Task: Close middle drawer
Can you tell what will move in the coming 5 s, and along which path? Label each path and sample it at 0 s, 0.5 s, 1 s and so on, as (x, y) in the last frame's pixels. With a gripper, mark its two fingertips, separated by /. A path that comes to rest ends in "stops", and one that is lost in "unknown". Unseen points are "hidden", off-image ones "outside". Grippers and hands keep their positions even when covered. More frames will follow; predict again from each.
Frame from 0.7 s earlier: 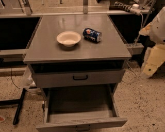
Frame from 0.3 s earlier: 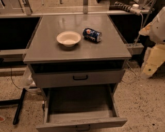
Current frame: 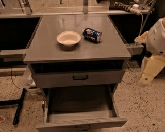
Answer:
robot gripper: (135, 40)/(140, 85) (123, 62)/(128, 101) (117, 85)/(119, 108) (116, 102)/(116, 109) (120, 106)/(121, 110) (118, 108)/(119, 112) (113, 114)/(114, 117) (109, 120)/(109, 123) (104, 124)/(105, 127) (100, 127)/(101, 130) (100, 127)/(100, 130)

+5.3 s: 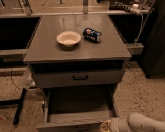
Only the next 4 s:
grey drawer with black handle: (81, 108) (81, 108) (81, 106) (80, 101) (80, 94) (80, 91) stops
robot gripper: (100, 127)/(101, 130) (100, 127)/(101, 130) (99, 121)/(102, 131) (98, 115)/(101, 129) (97, 112)/(97, 119) (95, 100)/(95, 103) (94, 96)/(95, 98) (95, 97)/(96, 102) (97, 100)/(97, 112)

